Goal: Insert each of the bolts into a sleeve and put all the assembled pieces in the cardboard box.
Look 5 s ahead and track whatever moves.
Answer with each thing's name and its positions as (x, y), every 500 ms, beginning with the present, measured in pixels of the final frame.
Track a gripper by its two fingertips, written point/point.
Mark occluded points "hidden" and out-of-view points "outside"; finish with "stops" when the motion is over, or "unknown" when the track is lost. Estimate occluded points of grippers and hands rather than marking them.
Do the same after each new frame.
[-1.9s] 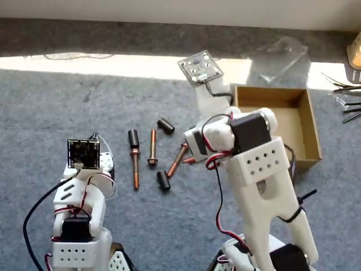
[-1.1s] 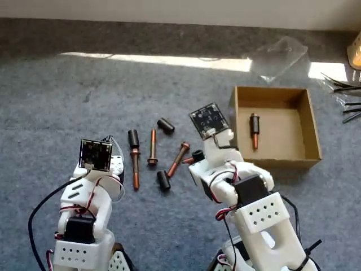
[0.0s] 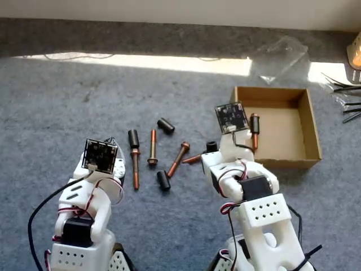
black sleeve: (212, 149) (212, 149) (214, 149) (215, 148) (215, 148) (215, 148) (215, 148) (215, 148) (215, 149) (215, 152) (204, 151)
left gripper: (111, 137)/(113, 137) (106, 129)/(109, 129) (117, 141)/(121, 142) (125, 153)/(134, 153) (126, 162)/(143, 160) (126, 162)/(144, 160) (127, 160)/(144, 156) (127, 161)/(142, 159) (130, 159)/(137, 158) (127, 159)/(134, 158) (126, 156)/(133, 156)
right gripper: (206, 152)/(218, 149) (206, 152)/(218, 149) (207, 151)/(221, 149) (208, 150)/(222, 147) (208, 150)/(222, 147) (208, 150)/(222, 147) (208, 150)/(222, 147) (208, 150)/(222, 147) (207, 150)/(222, 148) (207, 154)/(222, 152) (197, 152)/(211, 149)

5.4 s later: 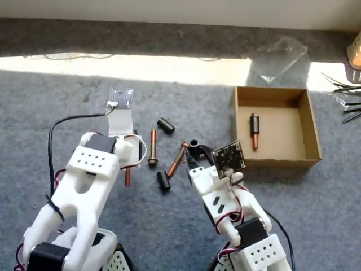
black sleeve: (194, 148) (187, 139) (175, 145) (175, 145) (174, 146) hidden hidden hidden hidden hidden hidden
copper bolt: (128, 165) (124, 159) (127, 138) (118, 106) (117, 80) (160, 94) (185, 107) (184, 112) (184, 113) (184, 116) (181, 120)
left gripper: (125, 154)/(132, 154) (122, 146)/(129, 147) (124, 129)/(132, 131) (112, 101)/(124, 100) (112, 75)/(127, 73) (154, 88)/(169, 90) (179, 100)/(193, 104) (179, 107)/(192, 111) (179, 108)/(192, 112) (178, 111)/(192, 114) (175, 115)/(188, 117)
right gripper: (187, 149)/(201, 146) (179, 140)/(193, 135) (168, 145)/(182, 140) (168, 145)/(182, 139) (167, 147)/(180, 140) (172, 145)/(185, 139) (174, 143)/(188, 138) stops

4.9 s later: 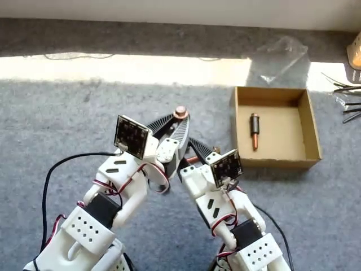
black sleeve: hidden hidden (180, 140) (180, 140) (180, 140) (182, 141) (188, 141) (198, 139) (208, 137) hidden hidden
copper bolt: (180, 118) (181, 126) (181, 129) (180, 129) (180, 129) (181, 133) (187, 136) (197, 134) (207, 132) (231, 127) (255, 123)
left gripper: (175, 113)/(188, 116) (176, 122)/(189, 124) (175, 123)/(193, 127) (174, 123)/(196, 127) (174, 123)/(197, 128) (172, 119)/(192, 125) (158, 115)/(173, 120) (137, 112)/(146, 115) (116, 110)/(120, 110) (115, 114)/(118, 114) (113, 119)/(116, 119)
right gripper: (174, 143)/(188, 138) (175, 144)/(189, 138) (175, 144)/(189, 138) (174, 143)/(188, 138) (174, 143)/(188, 138) (174, 143)/(188, 137) (180, 141)/(194, 136) (190, 138)/(204, 134) (200, 134)/(214, 132) (225, 127)/(238, 125) (250, 119)/(262, 119)

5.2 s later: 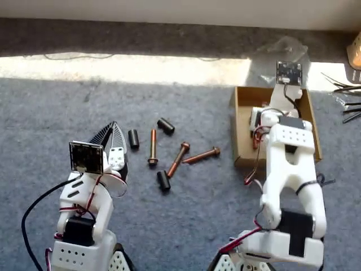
black sleeve: hidden (260, 120) (262, 123) (252, 122) (249, 121) hidden (249, 123) hidden (249, 123) stops
copper bolt: (265, 121) (260, 125) (263, 129) (252, 129) (250, 128) (250, 129) (250, 129) hidden (250, 129) stops
assembled bolt and sleeve: (255, 130) (253, 130) (246, 130) (241, 131) (241, 131) hidden (241, 131) hidden (241, 131) stops
left gripper: (113, 121)/(116, 121) (114, 125)/(117, 125) (115, 125)/(117, 125) (115, 125)/(117, 125) (115, 125)/(117, 125) (101, 124)/(104, 124) (96, 123)/(99, 123) (87, 123)/(90, 123) (87, 123)/(90, 123) (87, 123)/(90, 123) (81, 124)/(84, 124)
right gripper: (260, 116)/(272, 117) (255, 118)/(267, 120) (257, 122)/(268, 122) (246, 122)/(258, 120) (243, 119)/(259, 117) (232, 104)/(249, 102) (208, 114)/(224, 109) (193, 145)/(208, 138) (177, 174)/(192, 165) (173, 179)/(187, 170) (169, 183)/(183, 174)

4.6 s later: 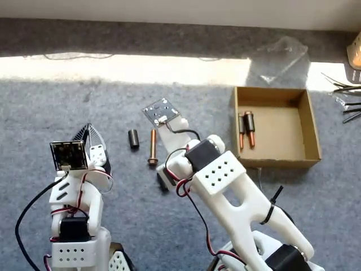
left gripper: (87, 123)/(90, 123) (80, 124)/(82, 124) stops
right gripper: (172, 180)/(186, 171) (169, 184)/(182, 174) (165, 185)/(178, 175) (160, 185)/(173, 175) (159, 185)/(172, 175) (159, 186)/(172, 176) (159, 186)/(172, 176) (159, 186)/(172, 175) stops

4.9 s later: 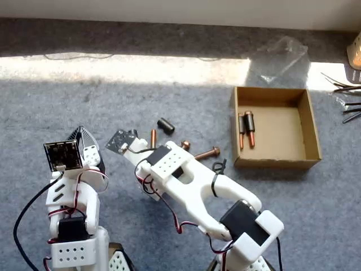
black sleeve: hidden hidden hidden hidden (186, 142) (211, 149) (229, 152) (235, 151) stops
left gripper: (79, 126)/(82, 126) (79, 126)/(82, 126) (79, 126)/(82, 126) (79, 126)/(82, 126) (79, 126)/(82, 126) (97, 125)/(100, 125) (120, 132)/(123, 132) (139, 139)/(143, 141) (154, 144)/(157, 146) (167, 147)/(172, 150) (174, 145)/(186, 150)
right gripper: (160, 186)/(169, 175) (160, 185)/(168, 176) (161, 187)/(169, 178) (165, 171)/(174, 161) (180, 148)/(193, 141) (204, 153)/(218, 147) (221, 152)/(237, 150) (227, 151)/(243, 149) (228, 150)/(244, 149) stops

